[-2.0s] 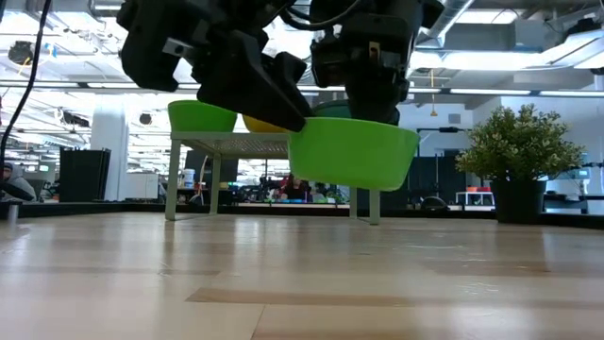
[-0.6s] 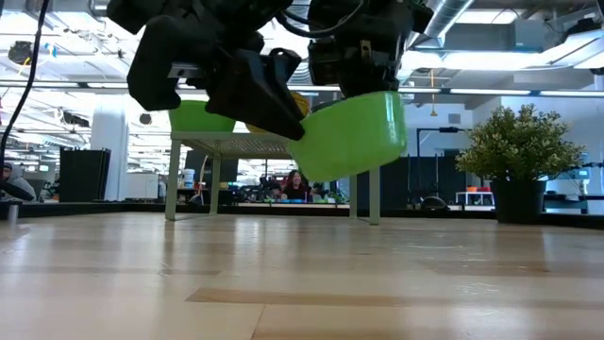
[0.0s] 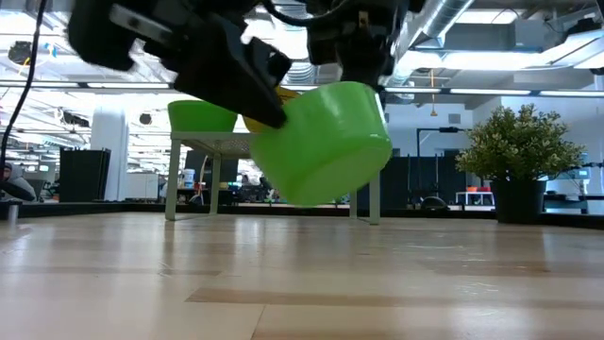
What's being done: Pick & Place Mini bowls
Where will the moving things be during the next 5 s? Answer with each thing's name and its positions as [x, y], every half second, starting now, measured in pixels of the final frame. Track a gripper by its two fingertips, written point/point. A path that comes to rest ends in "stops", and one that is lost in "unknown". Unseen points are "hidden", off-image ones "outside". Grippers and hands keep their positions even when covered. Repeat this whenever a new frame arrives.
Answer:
green plastic bowl: [322, 144] [237, 92] [201, 37] [196, 85] [202, 110] [205, 113] stops
robot's left gripper: [283, 122]/[283, 121] [211, 43]/[211, 43] [196, 9]/[196, 9] [188, 75]/[188, 75] [207, 101]/[207, 101] [210, 96]/[210, 97] [219, 53]/[218, 49] [101, 41]/[90, 22] outside outside outside
robot's right gripper: [343, 118]/[344, 128] [405, 56]/[403, 61] [438, 76]/[437, 83] [432, 96]/[430, 102] [426, 98]/[423, 103] [424, 99]/[422, 104] [416, 90]/[414, 95] [411, 84]/[410, 90] [402, 72]/[401, 79] [401, 70]/[400, 77] [400, 69]/[397, 73]

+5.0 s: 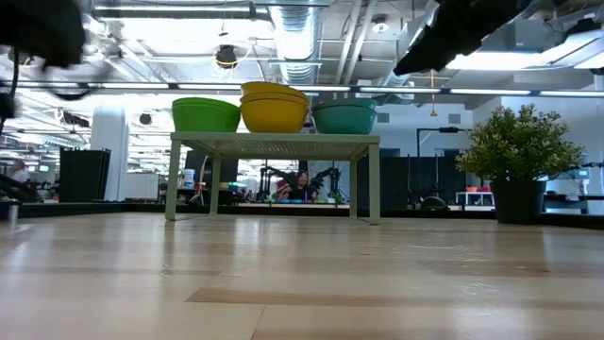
teal bowl: hidden [142, 128] [223, 124] [245, 123] [274, 151] [300, 136] [325, 111] [350, 85] [353, 97] stops
robot's left gripper: outside [179, 115]/[179, 115] [216, 113]/[216, 113] [221, 110]/[222, 109] [225, 106]/[231, 97] [225, 104]/[230, 94] [228, 100]/[232, 90] [232, 98]/[237, 88] stops
robot's right gripper: [400, 69]/[397, 73] [373, 84]/[359, 85] [301, 113]/[277, 105] [265, 124]/[257, 120] [279, 139]/[277, 138] [361, 125]/[360, 125] [356, 45]/[356, 45] [345, 86]/[345, 86] [350, 101]/[349, 101] [354, 104]/[353, 103] [350, 92]/[348, 92]

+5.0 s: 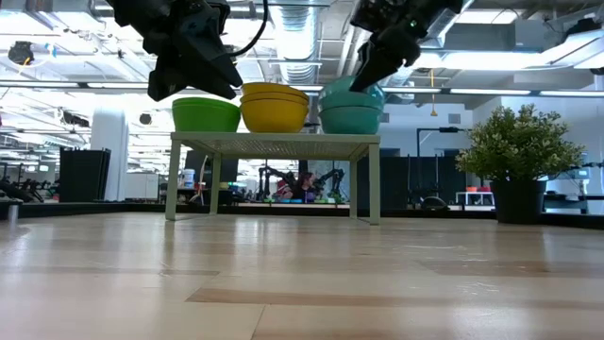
robot's left gripper: [234, 96]/[239, 85] [234, 96]/[239, 86] [236, 78]/[239, 69] [193, 21]/[193, 21] [167, 13]/[167, 13] [138, 27]/[138, 27] [147, 54]/[146, 54] [154, 62]/[154, 62] [156, 71]/[156, 70] [158, 81]/[158, 81] [159, 83]/[159, 83]
robot's right gripper: [350, 92]/[348, 92] [352, 87]/[349, 87] [364, 27]/[361, 30] outside [467, 25]/[467, 25] [492, 43]/[491, 43] [482, 76]/[482, 76] [470, 85]/[470, 86] stops

